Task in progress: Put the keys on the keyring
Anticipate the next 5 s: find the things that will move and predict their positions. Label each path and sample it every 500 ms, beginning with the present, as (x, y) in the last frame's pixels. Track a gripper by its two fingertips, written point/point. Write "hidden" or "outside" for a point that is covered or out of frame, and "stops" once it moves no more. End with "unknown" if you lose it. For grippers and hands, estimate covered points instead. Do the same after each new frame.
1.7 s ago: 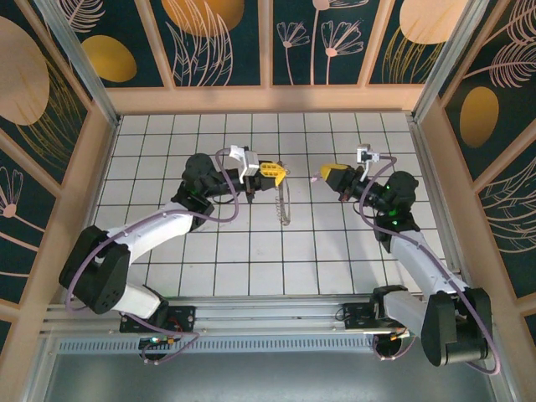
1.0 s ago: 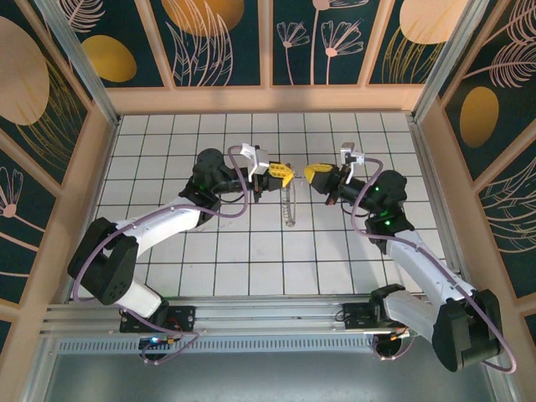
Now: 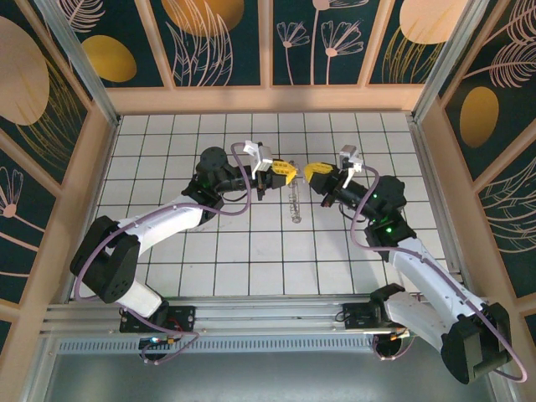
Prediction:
robot's right gripper: (307, 168)/(307, 167) (301, 171)/(301, 170) (302, 170)/(302, 170) (304, 169)/(304, 169) (303, 175)/(304, 175) (302, 176)/(302, 176) (297, 179)/(300, 175) (310, 179)/(315, 172) (308, 177)/(312, 171) (301, 177)/(303, 172) (299, 176)/(299, 176)

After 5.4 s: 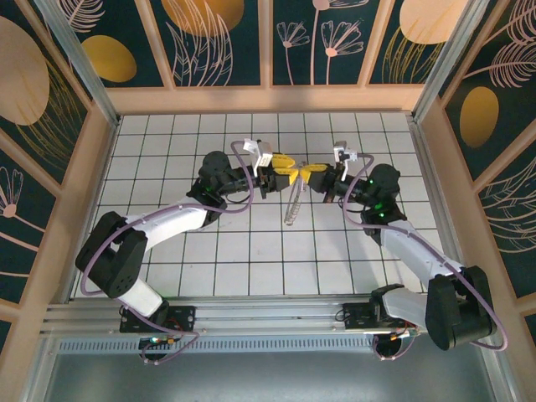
large metal keyring: (296, 194) (299, 177) (298, 162) (292, 163) (289, 163) (278, 162) (280, 162) (279, 163) stops
key with pink tag: (302, 183) (306, 167) (303, 151) (295, 152) (290, 150) (286, 151) stops
robot's left gripper: (294, 162)/(297, 170) (285, 140)/(292, 150) (281, 137)/(287, 142) (281, 138)/(284, 140) (280, 140)/(281, 140) (280, 139)/(281, 140) (278, 143)/(279, 144) (277, 141)/(278, 142) (277, 141)/(278, 142) (273, 138)/(275, 139) (275, 137)/(276, 139)
robot's right gripper: (302, 170)/(302, 170) (306, 154)/(306, 154) (306, 137)/(306, 137) (296, 142)/(296, 142) (291, 139)/(291, 139) (288, 141)/(288, 141) (287, 140)/(287, 140) (285, 141)/(285, 141) (283, 141)/(283, 141) (288, 144)/(288, 144) (283, 144)/(283, 144)

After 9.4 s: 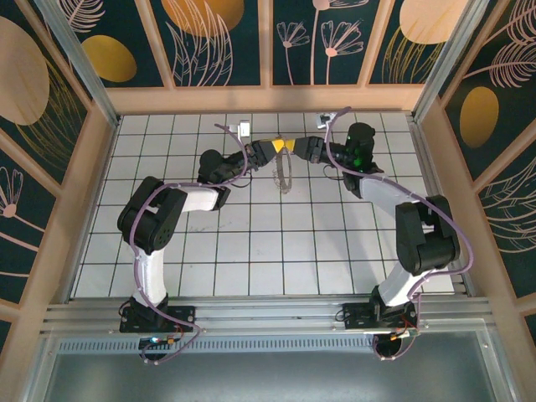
robot's right gripper: (287, 143)/(289, 143) (294, 147)/(297, 147) (290, 147)/(292, 147) (291, 146)/(292, 146) (291, 145)/(291, 145) (291, 150)/(291, 150) (285, 150)/(285, 150) (303, 148)/(305, 148) (290, 150)/(292, 150) (288, 147)/(289, 147) (290, 146)/(290, 146)

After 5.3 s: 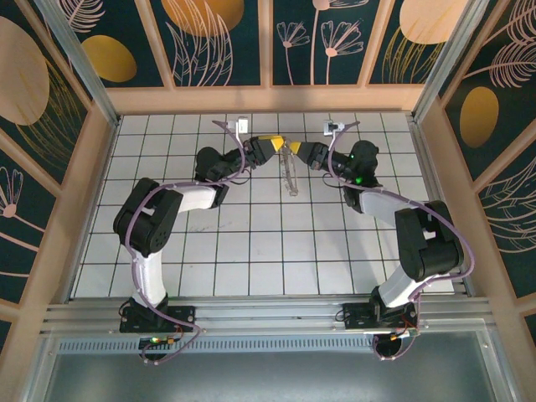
key with pink tag: (287, 152) (286, 148) (286, 153) (287, 153) (287, 154) (291, 154) (292, 154) (293, 154) (293, 157) (290, 161) (286, 164)
robot's right gripper: (292, 144)/(292, 144) (290, 141)/(290, 141) (290, 146)/(290, 146) (290, 145)/(290, 145) (290, 145)/(290, 145) (291, 144)/(291, 144) (305, 141)/(309, 140) (299, 147)/(302, 144) (297, 152)/(299, 149) (296, 154)/(296, 154) (290, 159)/(290, 158)

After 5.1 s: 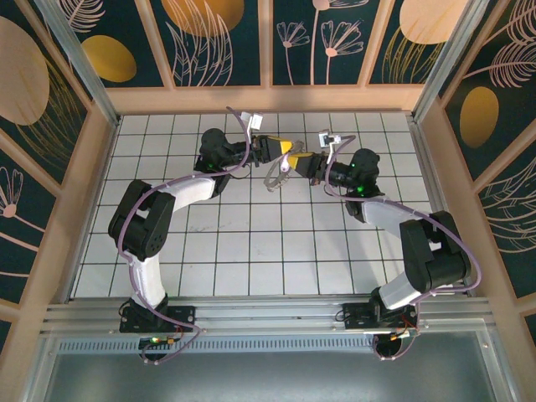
large metal keyring: (284, 167) (282, 163) (284, 165) (285, 167) (286, 166) (286, 164) (290, 161) (294, 158) (295, 157) (291, 158) (287, 160)
key with pink tag: (285, 164) (282, 162) (288, 159) (292, 156) (292, 156) (293, 155) (296, 152) stops
robot's left gripper: (290, 144)/(290, 144) (289, 143)/(289, 143) (287, 142)/(287, 142) (287, 140)/(287, 140) (289, 142)/(289, 142) (289, 142)/(289, 142) (288, 141)/(288, 142) (284, 135)/(285, 137) (280, 128)/(282, 132) (283, 137)/(284, 140) (284, 137)/(285, 140)
robot's right gripper: (289, 159)/(289, 158) (286, 156)/(286, 156) (287, 157)/(288, 156) (308, 158)/(312, 155) (301, 144)/(304, 143) (295, 139)/(297, 138) (291, 139)/(291, 139) (297, 138)/(297, 138) (297, 130)/(297, 130) (293, 134)/(293, 134) (291, 134)/(291, 134)

